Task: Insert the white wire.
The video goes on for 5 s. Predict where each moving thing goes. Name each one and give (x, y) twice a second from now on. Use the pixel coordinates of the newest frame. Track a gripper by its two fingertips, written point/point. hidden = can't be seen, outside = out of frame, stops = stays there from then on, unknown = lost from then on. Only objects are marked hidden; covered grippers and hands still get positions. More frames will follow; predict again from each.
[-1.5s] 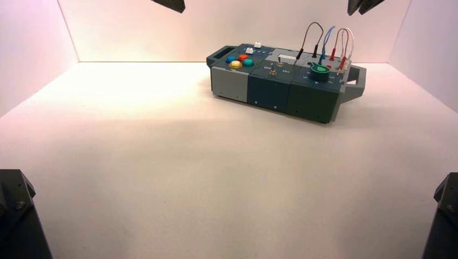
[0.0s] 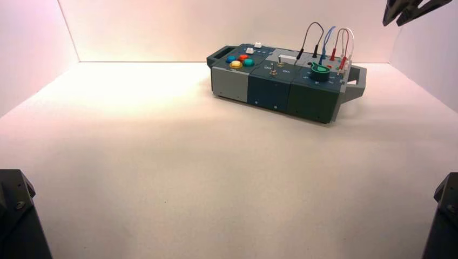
robot's right gripper: (390, 15)/(427, 18) (387, 28)/(420, 31) (368, 41)/(396, 44) (358, 43)/(385, 45) (352, 46)/(378, 48) (346, 50)/(371, 53) (353, 52)/(360, 52) (345, 48)/(345, 48) (348, 35)/(348, 35) (354, 34)/(354, 34) (355, 38)/(355, 38)

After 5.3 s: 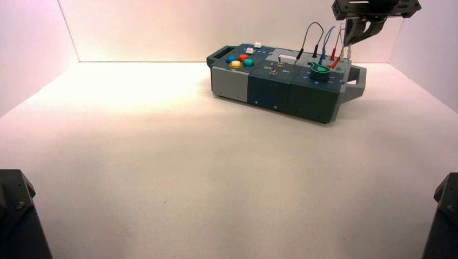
robot's right gripper: (353, 38)/(353, 38) (352, 35)/(352, 35) (351, 35)/(351, 35) (350, 34)/(350, 34) (347, 38)/(347, 38) (346, 39)/(346, 39) (345, 42)/(345, 42) stops

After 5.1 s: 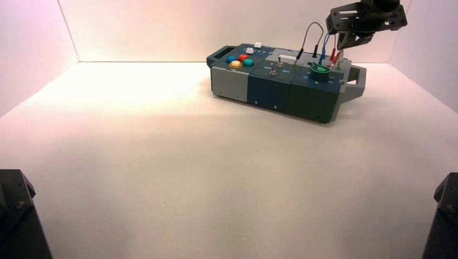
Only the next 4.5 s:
robot's right gripper: (344, 43)/(344, 43) (345, 44)/(345, 44) (347, 44)/(347, 44) (348, 45)/(348, 45) (347, 48)/(347, 48) (344, 55)/(344, 55) (343, 60)/(343, 60) (336, 61)/(358, 60) (336, 50)/(364, 49) (343, 28)/(374, 28)

